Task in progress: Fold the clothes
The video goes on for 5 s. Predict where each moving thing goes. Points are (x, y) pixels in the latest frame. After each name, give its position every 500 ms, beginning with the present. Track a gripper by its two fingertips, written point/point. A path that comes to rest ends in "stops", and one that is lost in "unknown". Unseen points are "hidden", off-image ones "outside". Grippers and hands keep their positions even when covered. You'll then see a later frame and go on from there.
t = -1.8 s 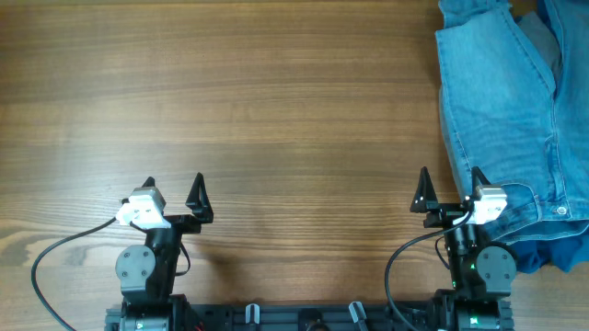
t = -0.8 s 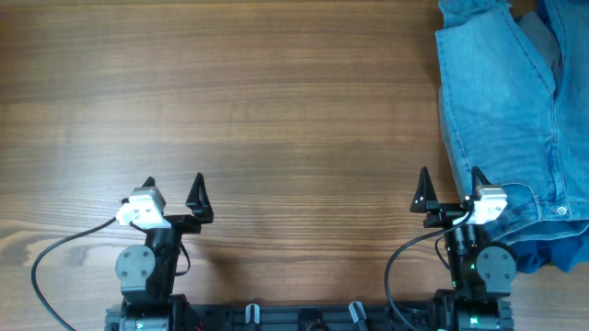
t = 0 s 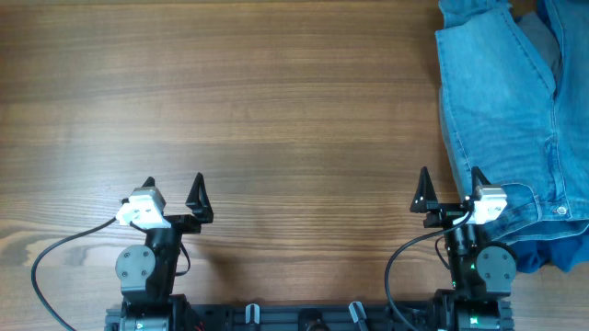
light blue jeans: (517, 120) (517, 120) (517, 120) (517, 120) (517, 120) (517, 115) (517, 110) (468, 116) (419, 122) (379, 127) (380, 126)
robot's left gripper: (153, 179)/(198, 175) (152, 177)/(197, 174) (144, 165)/(191, 160) (147, 158)/(193, 147) (148, 160)/(194, 148) (152, 162)/(196, 150) (152, 162)/(196, 150) (152, 162)/(196, 150) (152, 162)/(196, 150) (178, 172)/(214, 154) (231, 180)/(241, 172)
robot's right gripper: (425, 169)/(472, 168) (425, 169)/(472, 168) (442, 152)/(493, 159) (438, 160)/(485, 169) (455, 169)/(487, 178) (461, 171)/(478, 177) (484, 140)/(485, 141) (393, 99)/(394, 99) (255, 143)/(283, 133) (379, 138)/(425, 142) (391, 140)/(437, 147)

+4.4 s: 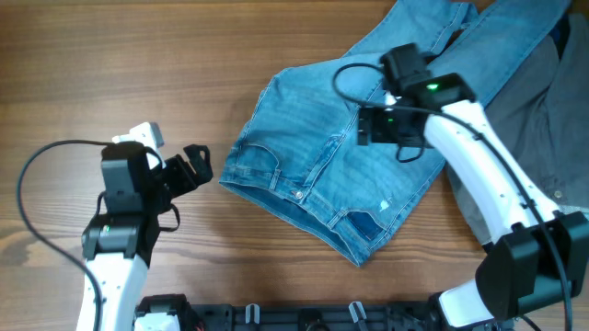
light blue jeans: (379, 127) (380, 126) (350, 119) (276, 101) (216, 87) (213, 86) (211, 90) (201, 111) (200, 119) (219, 131) (228, 136)
robot's left gripper: (167, 167)/(206, 151) (219, 186)/(241, 169) (173, 144)/(173, 144) (95, 137)/(128, 102) (134, 199)/(166, 167) (97, 204)/(109, 168) (99, 185)/(99, 185) (71, 220)/(71, 220) stops
robot's right gripper: (365, 136)/(411, 138) (391, 139)/(437, 146) (391, 140)/(438, 147) (390, 134)/(436, 141) (387, 114)/(431, 125) (386, 117)/(429, 130) (385, 112)/(428, 126) (387, 115)/(423, 134) (414, 122)/(415, 122) (448, 192)/(448, 192) (411, 158)/(451, 178)

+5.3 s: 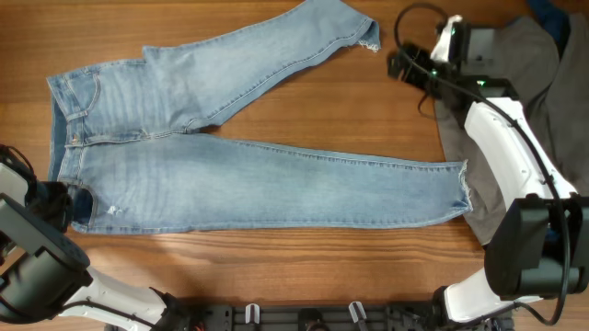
light blue jeans: (228, 136) (228, 136) (228, 136) (237, 142) (252, 149) (252, 149) (252, 149) (252, 149) (252, 148) (254, 146) (257, 142)
robot's right gripper: (389, 53)/(421, 67) (374, 48)/(410, 51) (367, 41)/(385, 40) (430, 81)/(430, 81) (482, 24)/(488, 24) (429, 121)/(448, 126) (415, 184)/(430, 195) (419, 226)/(429, 240) (427, 209)/(436, 223) (436, 208)/(436, 208) (441, 206)/(442, 207)

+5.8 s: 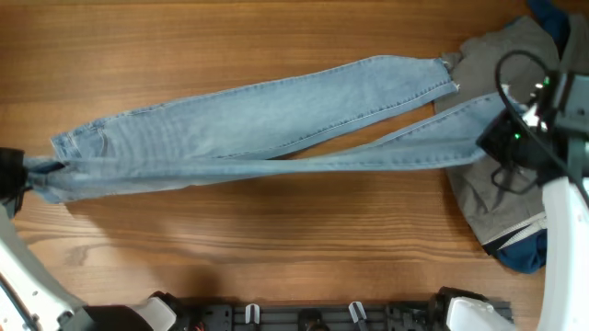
light blue jeans: (263, 135) (240, 137) (229, 134) (226, 130) (226, 130) (228, 131) (227, 130) (226, 127) (226, 124) stops
robot's left gripper: (16, 175)/(17, 174) (38, 147)/(38, 146) (33, 125)/(33, 124) (31, 124)/(31, 123) (40, 131)/(40, 130) (41, 132)/(41, 131) (41, 132)/(41, 131) (32, 130)/(32, 130) (38, 129)/(38, 129) (33, 146)/(41, 117) (50, 147)/(62, 119)
robot's right gripper: (491, 138)/(492, 139) (455, 120)/(455, 121) (437, 111)/(439, 112) (439, 97)/(439, 97) (435, 88)/(436, 88) (441, 121)/(448, 122) (435, 109)/(436, 110) (439, 103)/(440, 104) (430, 67)/(431, 68) (420, 53)/(449, 68) (425, 71)/(451, 83)

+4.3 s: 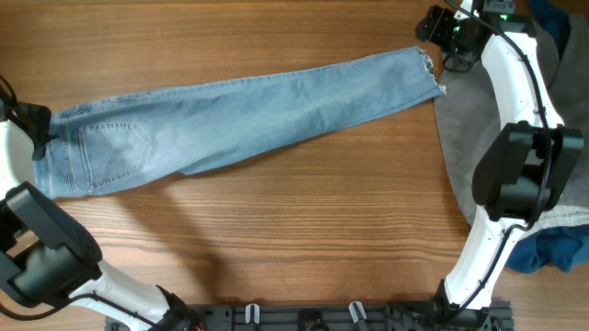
light blue jeans: (226, 122) (226, 122) (226, 122) (227, 121) (227, 120) (227, 120) (230, 116) (233, 111) (233, 109) (232, 109) (217, 115)
robot's left gripper: (34, 142)/(38, 120) (53, 153)/(63, 124) (38, 131)/(49, 105) (48, 128)/(53, 114) (49, 118)/(49, 115) (49, 118)/(50, 116) (41, 98)/(41, 98) (37, 123)/(52, 90) (54, 145)/(77, 109) (54, 128)/(72, 99) (43, 164)/(60, 131)
robot's right gripper: (417, 29)/(446, 46) (425, 58)/(452, 70) (423, 81)/(449, 92) (424, 81)/(444, 89) (426, 68)/(441, 75) (421, 80)/(431, 84) (439, 97)/(439, 97) (441, 68)/(454, 78) (425, 67)/(442, 73) (406, 87)/(422, 91) (404, 71)/(425, 76)

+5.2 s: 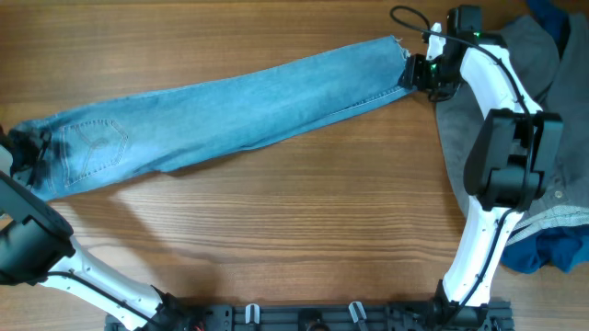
light blue jeans: (208, 120) (214, 120) (215, 120) (220, 126) (224, 131) (226, 134) (226, 134) (226, 134) (235, 135) (228, 139) (221, 143)
robot's left gripper: (31, 177)/(46, 142) (44, 185)/(59, 147) (44, 186)/(60, 147) (46, 185)/(61, 147) (48, 183)/(63, 145) (49, 183)/(64, 144) (50, 183)/(64, 144) (50, 183)/(64, 144) (52, 184)/(68, 146) (69, 182)/(83, 142) (71, 182)/(86, 142)
robot's right gripper: (399, 82)/(419, 87) (403, 57)/(421, 63) (403, 61)/(417, 65) (423, 83)/(423, 83) (441, 67)/(442, 68) (459, 88)/(479, 96) (436, 73)/(466, 68) (424, 92)/(435, 89) (437, 92)/(438, 92) (426, 71)/(426, 71) (277, 110)/(278, 109)

